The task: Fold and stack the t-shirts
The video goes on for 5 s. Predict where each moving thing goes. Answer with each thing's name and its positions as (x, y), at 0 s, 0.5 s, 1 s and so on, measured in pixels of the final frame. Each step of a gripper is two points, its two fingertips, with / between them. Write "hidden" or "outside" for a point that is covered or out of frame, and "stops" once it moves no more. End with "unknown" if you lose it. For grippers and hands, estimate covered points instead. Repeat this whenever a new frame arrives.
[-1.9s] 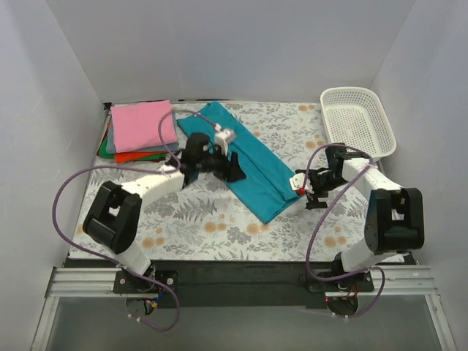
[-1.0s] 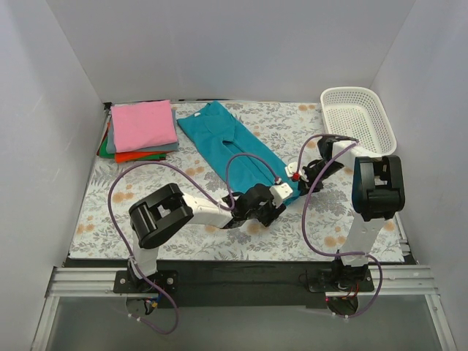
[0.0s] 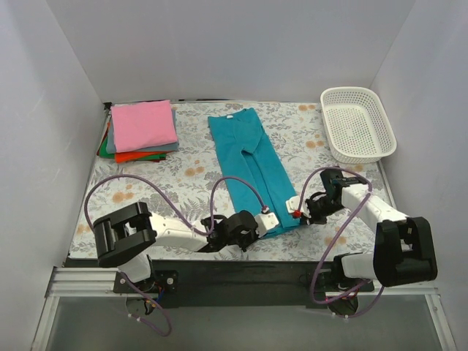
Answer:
teal t-shirt: (253, 173) (253, 178) (253, 171) (251, 163) (250, 156) (248, 151) (244, 145) (239, 139) (238, 137) (238, 137) (246, 149)
robot's left gripper: (256, 235)/(258, 239) (251, 246)/(251, 248) (243, 225)/(244, 227) (236, 186)/(236, 188) (231, 168)/(232, 169) (227, 158)/(228, 159) (221, 151)/(222, 152) (216, 147)/(218, 148) (199, 126)/(211, 125) (224, 165)/(234, 162) (235, 178)/(236, 178)
robot's right gripper: (300, 223)/(300, 223) (297, 221)/(297, 221) (290, 198)/(290, 198) (280, 166)/(280, 166) (272, 150)/(272, 150) (266, 142)/(266, 142) (259, 134)/(259, 134) (255, 129)/(255, 129) (255, 118)/(269, 109) (274, 137)/(284, 133) (277, 154)/(278, 154)

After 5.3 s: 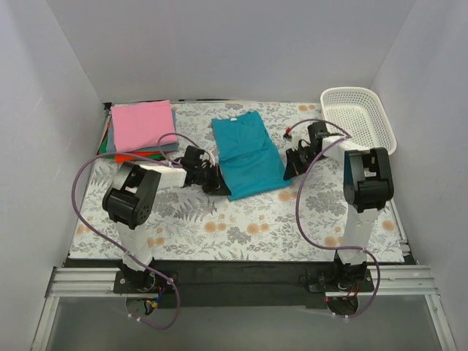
teal t-shirt: (250, 156) (254, 180) (254, 180) (254, 180) (254, 180) (254, 180) (254, 180) (254, 179) (253, 172) (251, 164) (252, 160)
robot's left gripper: (230, 195)/(232, 194) (218, 200)/(226, 199) (216, 188)/(224, 187) (219, 185)/(226, 184) (220, 185)/(226, 185) (219, 183)/(227, 183) (221, 184)/(227, 184) (222, 182)/(224, 183) (223, 171)/(225, 171) (223, 158)/(224, 158) (215, 152)/(223, 152)
robot's right gripper: (285, 180)/(285, 180) (291, 191)/(296, 187) (280, 176)/(284, 173) (277, 176)/(279, 174) (277, 173)/(278, 173) (277, 173)/(277, 173) (276, 172)/(277, 172) (276, 172)/(276, 172) (276, 162)/(276, 162) (275, 152)/(275, 152) (279, 149)/(283, 147)

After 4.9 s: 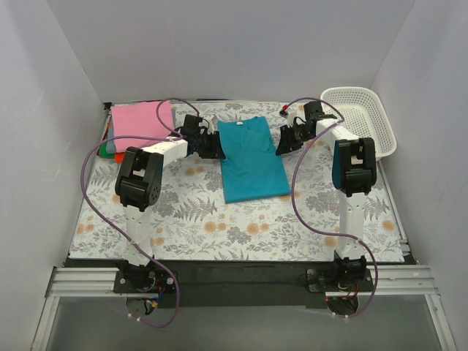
teal t-shirt: (252, 160) (252, 160) (252, 160) (251, 160) (251, 161) (251, 175) (252, 187) (252, 191) (255, 201) (255, 201) (254, 195)
robot's left gripper: (219, 157)/(225, 157) (200, 134)/(221, 140) (227, 194)/(232, 220) (234, 188)/(237, 210) (234, 197)/(234, 199) (233, 221)/(233, 223) (236, 220)/(236, 222) (236, 218)/(236, 220) (235, 221)/(235, 224) (231, 201)/(231, 204) (225, 180)/(225, 182)
robot's right gripper: (276, 153)/(279, 152) (283, 139)/(289, 130) (283, 210)/(278, 187) (282, 200)/(279, 180) (280, 187)/(280, 187) (285, 215)/(285, 215) (285, 202)/(285, 202) (287, 198)/(287, 198) (290, 203)/(290, 203) (284, 192)/(284, 192) (277, 169)/(277, 169)

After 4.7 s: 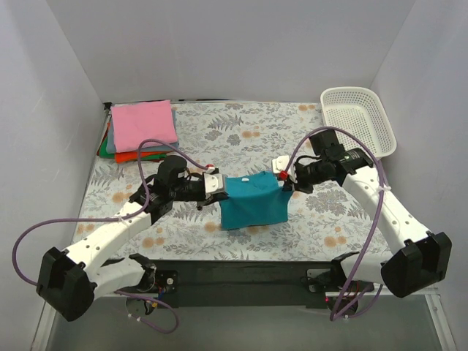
teal t-shirt: (254, 200) (253, 192) (252, 188) (252, 188) (252, 188) (252, 188) (253, 187) (252, 187) (237, 179) (200, 152) (179, 122)
robot's left gripper: (229, 196)/(229, 198) (225, 173)/(225, 175) (221, 166)/(223, 171) (207, 159)/(223, 162) (210, 192)/(224, 185) (215, 186)/(227, 177) (220, 183)/(230, 176) (230, 183)/(231, 183) (202, 164)/(204, 164) (182, 129)/(185, 130) (160, 100)/(163, 101)
robot's right gripper: (283, 189)/(283, 189) (277, 166)/(277, 166) (270, 162)/(271, 159) (274, 164)/(286, 150) (275, 170)/(276, 169) (271, 170)/(271, 170) (273, 169)/(273, 169) (273, 169)/(273, 169) (277, 161)/(284, 155) (281, 184)/(289, 167) (283, 182)/(291, 164)

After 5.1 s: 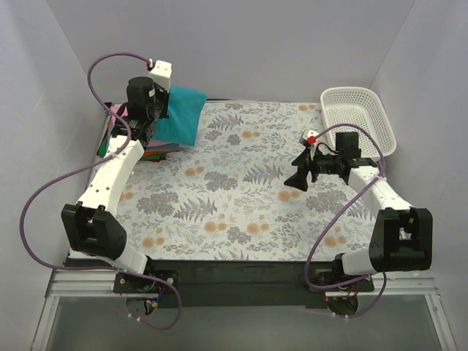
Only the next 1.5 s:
teal t-shirt: (174, 115) (157, 113) (147, 117) (146, 120)
robot's left gripper: (160, 100)/(163, 101) (141, 93)/(144, 93) (109, 111)/(126, 106) (109, 108)/(128, 96)
robot's right gripper: (283, 182)/(291, 164) (285, 181)/(293, 163) (287, 181)/(295, 163) (300, 172)/(315, 154)

